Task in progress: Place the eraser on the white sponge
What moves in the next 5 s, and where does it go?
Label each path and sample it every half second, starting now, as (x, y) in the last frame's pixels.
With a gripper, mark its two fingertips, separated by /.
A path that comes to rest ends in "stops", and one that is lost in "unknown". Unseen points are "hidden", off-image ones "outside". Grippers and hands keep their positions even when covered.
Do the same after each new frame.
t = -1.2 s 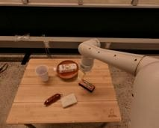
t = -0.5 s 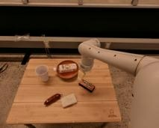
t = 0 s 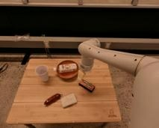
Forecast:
black eraser with orange label: (87, 86) (87, 86) (87, 86) (87, 86) (87, 86) (87, 86) (87, 86) (85, 87) (83, 87) (75, 90) (68, 94)
robot's right gripper: (88, 72)/(79, 82) (88, 72)/(79, 82) (88, 72)/(80, 82) (89, 78)/(80, 87) (91, 82)/(82, 91) (91, 84)/(83, 93) (91, 84)/(83, 93) (89, 87)/(85, 91) (85, 88)/(85, 89) (79, 90)/(78, 90) (71, 95)/(71, 96)

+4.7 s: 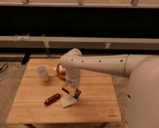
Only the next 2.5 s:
black eraser with orange label: (71, 92) (66, 95) (67, 100) (66, 101) (68, 101) (69, 104)
robot's right gripper: (75, 93)/(75, 94) (71, 96)/(70, 97) (71, 99)/(70, 103) (73, 96)/(68, 109) (74, 93)/(68, 108) (75, 92)/(68, 106)

